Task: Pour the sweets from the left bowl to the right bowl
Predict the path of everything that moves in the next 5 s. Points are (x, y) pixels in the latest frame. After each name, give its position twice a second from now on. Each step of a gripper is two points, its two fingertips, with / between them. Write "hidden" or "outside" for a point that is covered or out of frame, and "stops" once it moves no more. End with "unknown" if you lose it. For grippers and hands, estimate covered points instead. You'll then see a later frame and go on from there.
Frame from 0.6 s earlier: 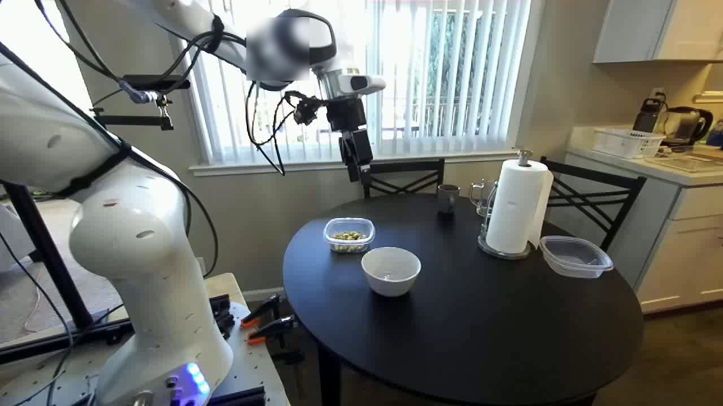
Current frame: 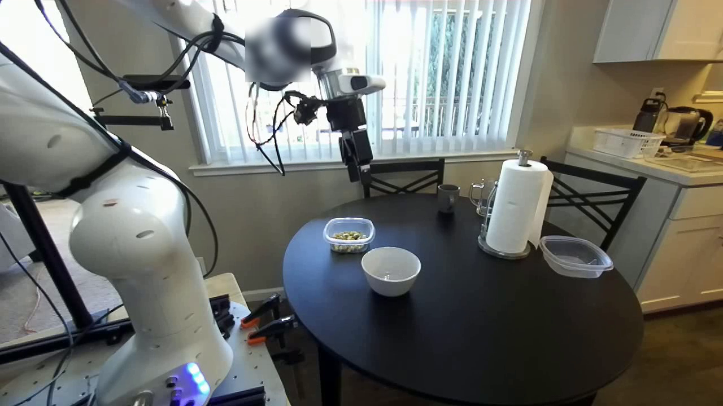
gripper: (367, 184)/(356, 182) (360, 185)/(352, 180) (351, 199)/(352, 186) (348, 218)/(357, 204) (335, 237)/(347, 223) (345, 243)/(354, 230) (349, 244)/(354, 235) (349, 250)/(354, 244) (348, 252)/(353, 245) (350, 249)/(352, 247) (349, 227)/(350, 226)

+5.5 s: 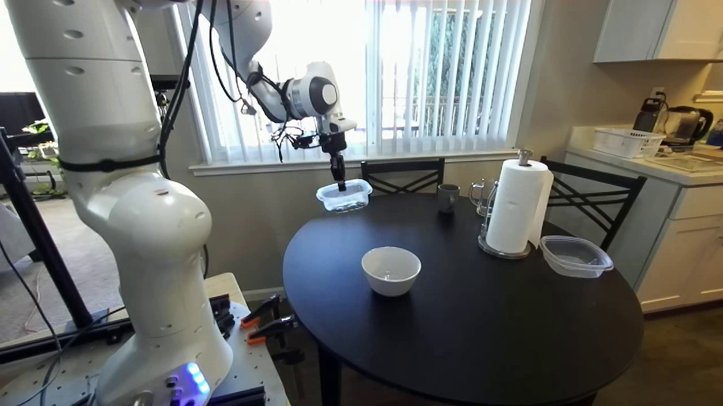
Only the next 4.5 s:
clear plastic container: (345, 196) (362, 198) (383, 202) (376, 209) (376, 230) (381, 234) (391, 230) (379, 241) (376, 230) (373, 219)
pile of yellow sweets: (347, 205) (366, 209) (389, 215) (379, 235) (381, 264) (388, 274) stops
gripper: (343, 191)/(344, 190) (353, 186)/(353, 185) (374, 188)/(375, 188) (362, 188)/(364, 189) (364, 208)/(365, 209) (367, 212)/(369, 213) (376, 207)/(378, 208) (362, 220)/(364, 221) (361, 215)/(363, 216) (355, 195)/(357, 197)

